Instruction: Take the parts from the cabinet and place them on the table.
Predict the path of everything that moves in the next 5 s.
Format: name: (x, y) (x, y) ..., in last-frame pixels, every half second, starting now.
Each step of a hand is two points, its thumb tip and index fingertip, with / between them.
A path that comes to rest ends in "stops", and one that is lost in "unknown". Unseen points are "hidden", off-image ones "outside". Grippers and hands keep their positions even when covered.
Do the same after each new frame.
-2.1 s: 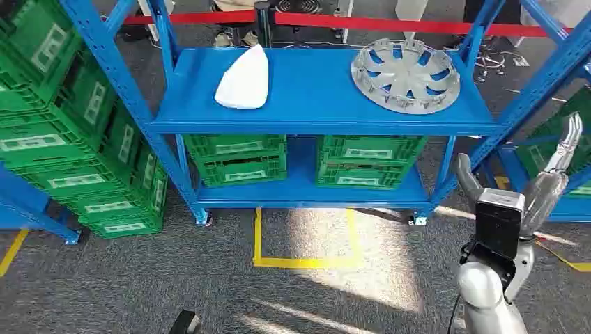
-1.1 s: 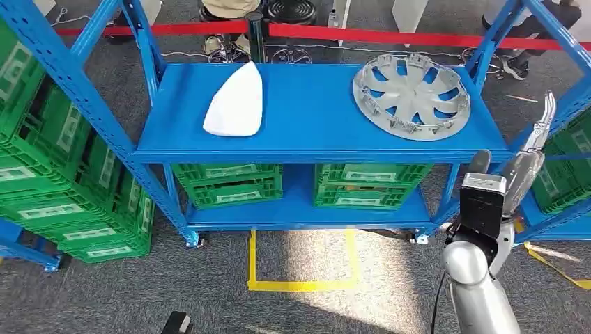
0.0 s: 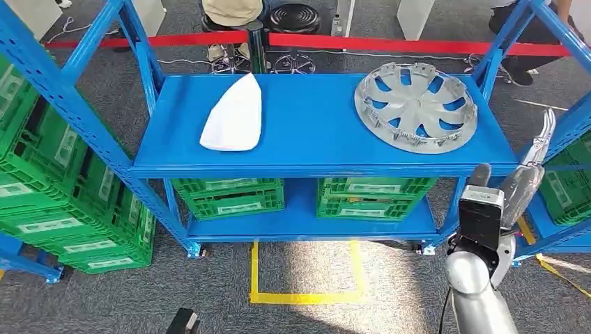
silver hubcap: (416, 108) (423, 115) (427, 121) (427, 124) (432, 125) (432, 127) (412, 124) (409, 122) (410, 122) (409, 122) (414, 126)
right robot hand: (484, 166)/(549, 110) (485, 168)/(553, 114) (484, 166)/(553, 113) (480, 164)/(548, 110) (487, 166)/(556, 113) (489, 168)/(558, 116) (481, 166)/(547, 114) (486, 168)/(552, 115) (490, 169)/(557, 117) (489, 165)/(553, 116) (466, 156)/(549, 113)

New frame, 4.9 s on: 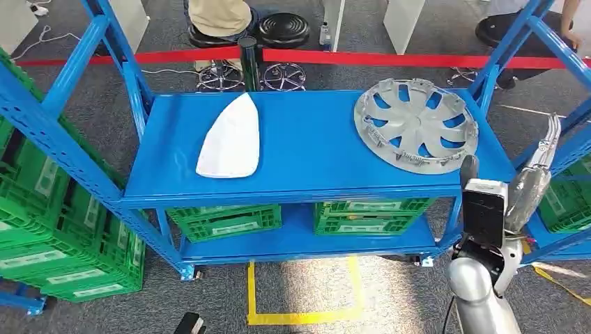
silver hubcap: (416, 126) (404, 125) (416, 132) (420, 134) (421, 136) (400, 137) (409, 152) (418, 167) (431, 167) (436, 174) (438, 184)
right robot hand: (470, 158)/(552, 115) (448, 151)/(535, 106) (440, 155)/(518, 104) (441, 160)/(513, 109) (447, 157)/(489, 99) (430, 166)/(455, 112) (418, 182)/(432, 137) (406, 198)/(409, 162) (402, 201)/(405, 177) (399, 205)/(404, 189) (392, 203)/(400, 188)

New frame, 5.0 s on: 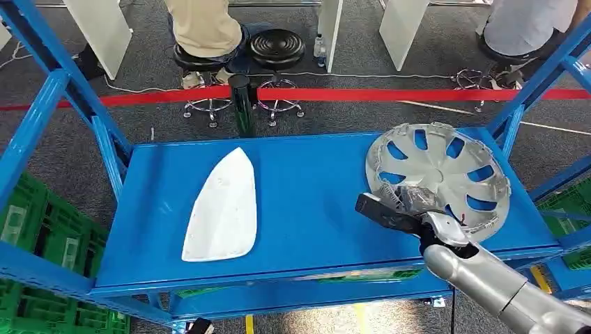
silver hubcap: (438, 184) (447, 185) (435, 156) (442, 127) (482, 118) (489, 100) (500, 92) (500, 89) (509, 85) (503, 69) (486, 59)
right robot hand: (392, 203)/(400, 188) (395, 196)/(404, 178) (416, 169)/(435, 153) (452, 145)/(474, 137) (497, 140)/(509, 137) (523, 137)/(525, 131) (523, 135)/(530, 129) (526, 130)/(534, 125) (525, 126)/(539, 122) (530, 113)/(545, 107) (531, 106)/(549, 100)

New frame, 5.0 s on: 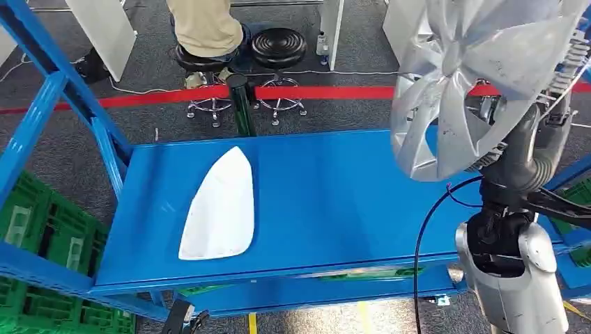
silver hubcap: (486, 59) (466, 61) (445, 62) (464, 66) (447, 63) (450, 61) (454, 64) (456, 69) (456, 71) (453, 67) (449, 66)
right robot hand: (531, 106)/(549, 100) (515, 105)/(537, 95) (500, 104)/(525, 90) (481, 94)/(512, 84) (487, 92)/(516, 79) (471, 86)/(504, 75) (469, 89)/(503, 79) (472, 96)/(506, 85) (473, 101)/(507, 90) (464, 97)/(500, 86) (463, 95)/(499, 84)

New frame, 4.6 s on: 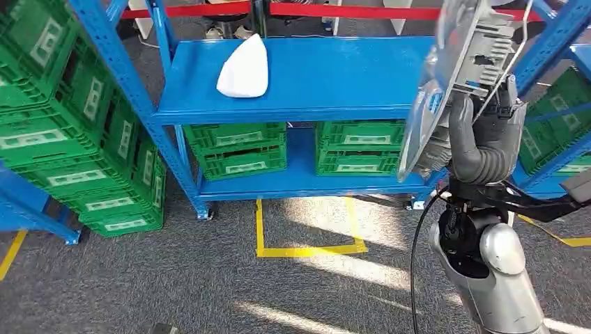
silver hubcap: (452, 66) (448, 66) (443, 66) (441, 66) (446, 63) (420, 69) (442, 67) (446, 71) (440, 66) (434, 66) (414, 61)
right robot hand: (463, 96)/(499, 85) (464, 95)/(499, 83) (465, 94)/(500, 82) (464, 93)/(499, 80) (455, 93)/(491, 79) (470, 100)/(503, 85) (461, 96)/(496, 81) (470, 99)/(505, 84) (454, 94)/(489, 79) (464, 94)/(499, 80) (455, 92)/(489, 75)

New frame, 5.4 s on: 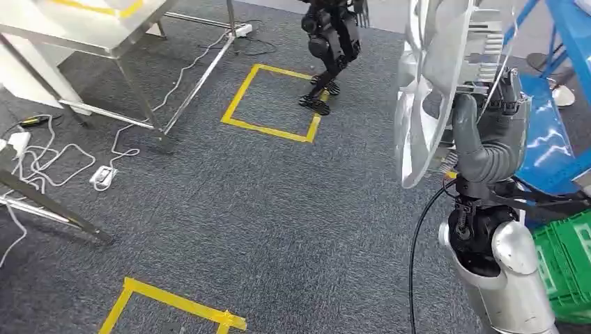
silver hubcap: (443, 68) (429, 69) (416, 71) (408, 71) (405, 71) (401, 70) (396, 70) (390, 70) (384, 71) (375, 75) (352, 77)
right robot hand: (465, 97)/(501, 81) (464, 98)/(497, 81) (463, 99)/(494, 81) (454, 98)/(485, 80) (439, 94)/(471, 77) (424, 91)/(458, 75) (420, 90)/(454, 74) (423, 91)/(456, 74) (423, 92)/(455, 74) (411, 94)/(440, 76) (394, 96)/(421, 76)

